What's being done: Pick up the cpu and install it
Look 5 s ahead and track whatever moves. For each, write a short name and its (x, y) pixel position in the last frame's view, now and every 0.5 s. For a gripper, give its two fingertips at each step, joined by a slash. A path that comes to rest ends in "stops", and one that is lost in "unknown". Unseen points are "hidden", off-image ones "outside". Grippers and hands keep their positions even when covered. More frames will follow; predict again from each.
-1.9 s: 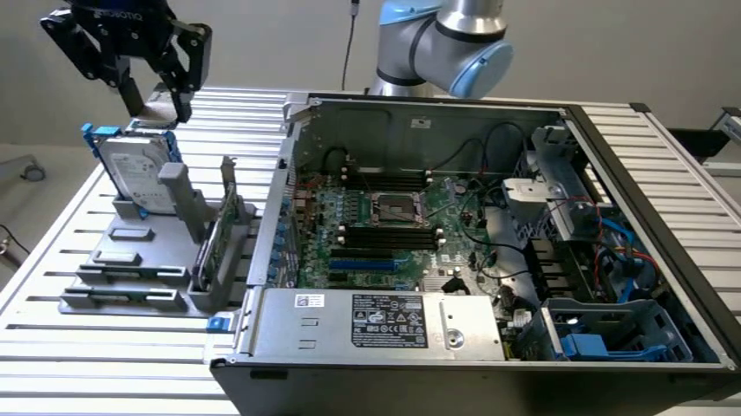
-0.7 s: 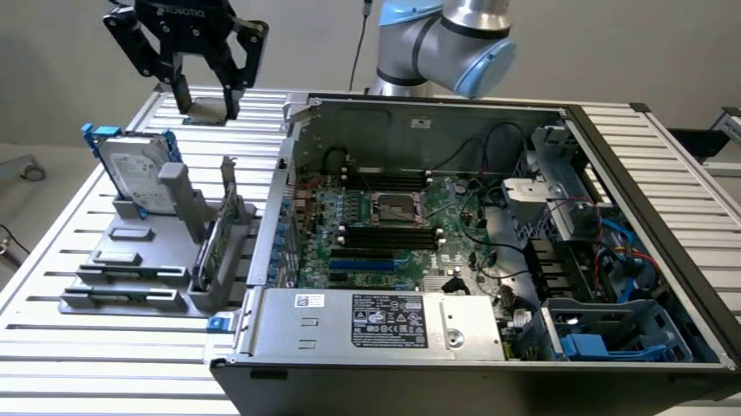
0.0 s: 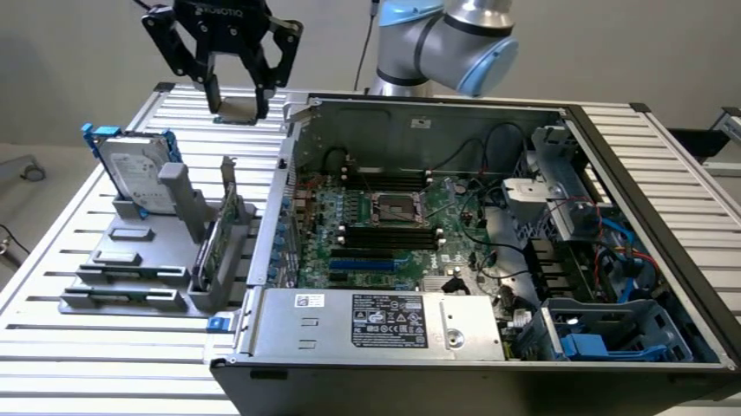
square silver CPU: (237, 111) (259, 109) (281, 108) (302, 108) (323, 108) (342, 109) (357, 109) (371, 112) (382, 117) (393, 123) (403, 128)
gripper: (261, 116)/(220, 112) (282, 116)/(241, 112) (303, 115)/(262, 111) (323, 114)/(284, 110) (343, 114)/(304, 110) (360, 115)/(323, 111) (375, 115)/(339, 111) (391, 117)/(356, 113) (407, 121)/(373, 118) (418, 127)/(385, 124) (423, 133)/(390, 130)

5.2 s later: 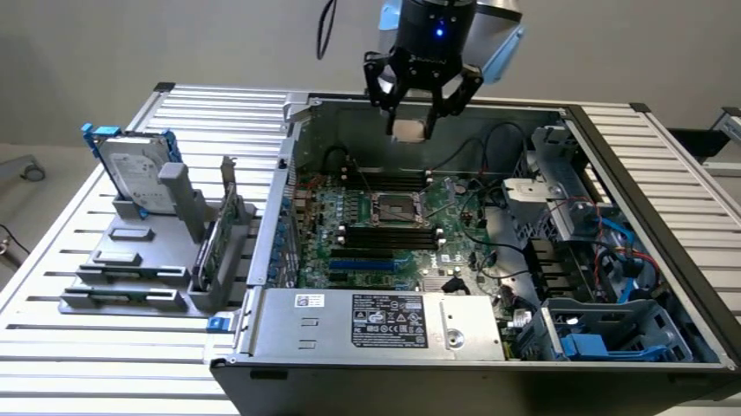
square silver CPU: (408, 131) (408, 136) (407, 142) (407, 144) (406, 147) stops
gripper: (424, 135)/(391, 132) (424, 141)/(392, 138) (423, 146)/(391, 143) (422, 151)/(390, 148) (421, 156)/(390, 153) stops

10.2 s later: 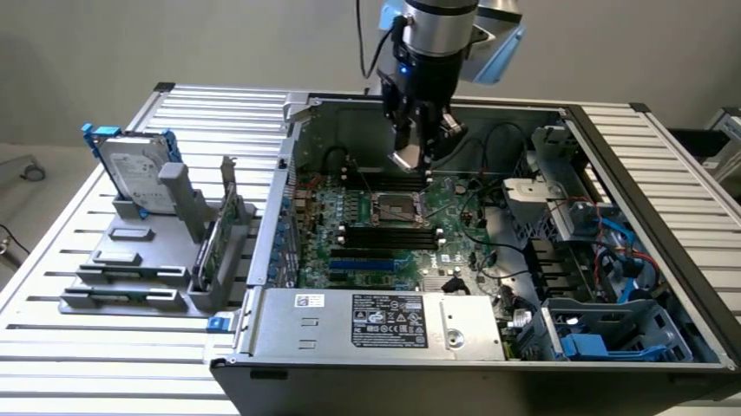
square silver CPU: (408, 157) (408, 159) (408, 161) (409, 163) (409, 164) (409, 166) (409, 168) (409, 169) (406, 172) (403, 177) (400, 182)
gripper: (422, 168)/(402, 150) (421, 170)/(404, 151) (421, 172)/(406, 152) (420, 174)/(407, 154) (420, 176)/(408, 155) (419, 179)/(410, 158) (418, 181)/(411, 160) (416, 183)/(411, 162) (413, 186)/(409, 165) (407, 191)/(403, 170) (404, 195)/(401, 174)

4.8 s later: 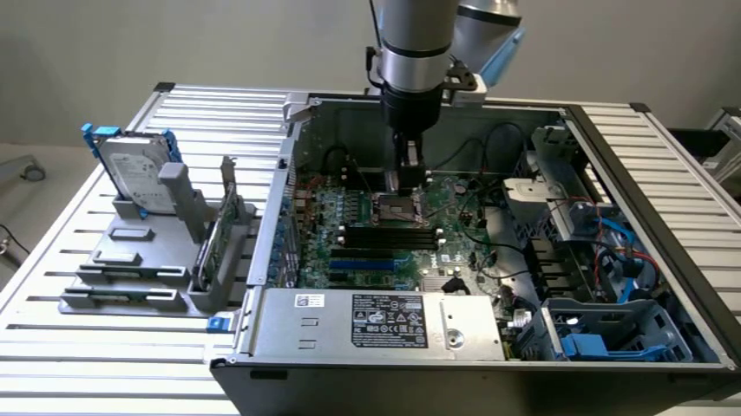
square silver CPU: (401, 180) (398, 184) (396, 188) (396, 189) (396, 192) (396, 196) (396, 199) stops
gripper: (405, 194)/(402, 173) (402, 198)/(400, 177) (399, 201)/(398, 180) (399, 202)/(398, 181) (398, 205)/(398, 184) (398, 209)/(397, 188) (398, 211)/(397, 190) stops

